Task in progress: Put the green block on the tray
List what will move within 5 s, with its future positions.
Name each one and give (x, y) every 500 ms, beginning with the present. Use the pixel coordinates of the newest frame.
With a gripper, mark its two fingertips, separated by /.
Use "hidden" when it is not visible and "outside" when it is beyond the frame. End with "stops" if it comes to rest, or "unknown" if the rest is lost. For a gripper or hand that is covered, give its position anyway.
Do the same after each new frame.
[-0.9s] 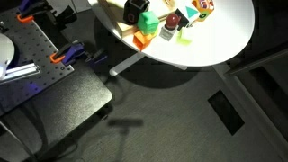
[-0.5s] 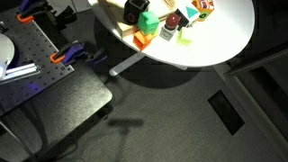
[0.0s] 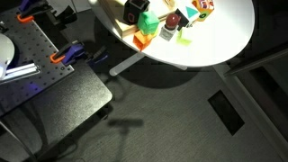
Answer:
green block: (148, 23) (148, 23) (148, 23) (148, 23) (148, 23) (148, 23) (148, 23) (148, 23) (151, 20) (158, 9) hidden
robot gripper: outside outside outside outside outside outside outside (145, 13)/(158, 28) (147, 13)/(158, 24) (154, 2)/(165, 11) outside

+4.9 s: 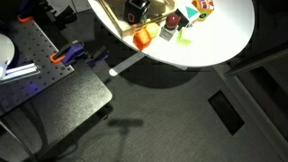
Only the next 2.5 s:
green block: hidden (155, 0) (158, 5) stops

